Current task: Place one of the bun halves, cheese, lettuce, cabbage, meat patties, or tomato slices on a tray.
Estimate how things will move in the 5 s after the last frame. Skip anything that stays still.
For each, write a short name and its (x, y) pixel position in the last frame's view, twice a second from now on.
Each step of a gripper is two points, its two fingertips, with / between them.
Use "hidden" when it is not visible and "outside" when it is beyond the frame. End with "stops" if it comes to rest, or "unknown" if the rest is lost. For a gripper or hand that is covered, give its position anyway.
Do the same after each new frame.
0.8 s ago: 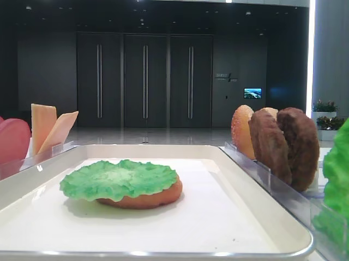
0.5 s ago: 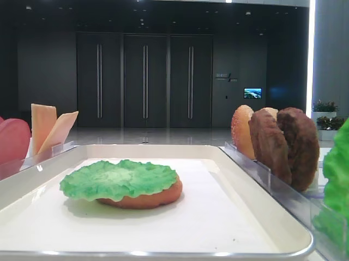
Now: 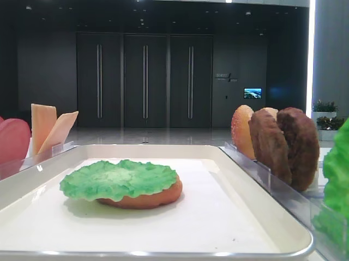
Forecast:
red tomato slice: (11, 148) (11, 148) (11, 148) (11, 148) (11, 148) (11, 148) (11, 148) (11, 148) (35, 115) (101, 97) (138, 116)
black robot gripper: outside outside outside outside outside (43, 77)/(7, 77) (35, 99)/(5, 98) (22, 134)/(3, 132) (40, 110)/(26, 108) (104, 87)/(90, 90) (139, 103)/(124, 109)

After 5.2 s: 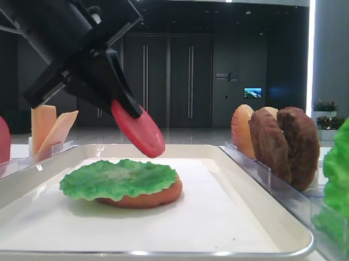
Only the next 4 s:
red tomato slice: (138, 128) (129, 144) (120, 159) (113, 172) stops
black robot gripper: (138, 115)/(123, 121) (122, 104)/(99, 113) (106, 94)/(74, 104) (93, 85)/(54, 98) outside outside outside outside outside

